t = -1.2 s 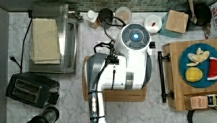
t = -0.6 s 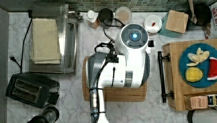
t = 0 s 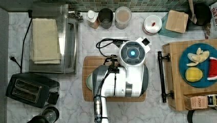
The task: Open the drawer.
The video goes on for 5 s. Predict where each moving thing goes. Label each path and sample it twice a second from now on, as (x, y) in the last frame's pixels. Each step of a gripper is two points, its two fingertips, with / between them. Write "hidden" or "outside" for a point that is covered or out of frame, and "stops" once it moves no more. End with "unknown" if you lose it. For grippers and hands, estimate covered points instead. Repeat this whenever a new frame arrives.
wooden drawer with black handle: (191, 76) (191, 76) (191, 76) (191, 76) (191, 76) (191, 76) (191, 76) (190, 76) (189, 76) (184, 76) (173, 77)
gripper: (135, 60)/(118, 58) (152, 69)/(136, 70) (175, 75)/(158, 75) (177, 73)/(160, 72) (173, 72)/(157, 73) (172, 72)/(157, 72) (169, 72)/(154, 73) (164, 76)/(150, 77) (162, 78)/(148, 79) (158, 77)/(145, 76) (145, 76)/(132, 75)

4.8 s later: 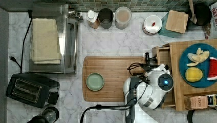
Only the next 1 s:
wooden drawer with black handle: (179, 77) (166, 78) (159, 78)
gripper: (151, 76)/(138, 75) (136, 76)/(122, 76) (128, 76)/(115, 75)

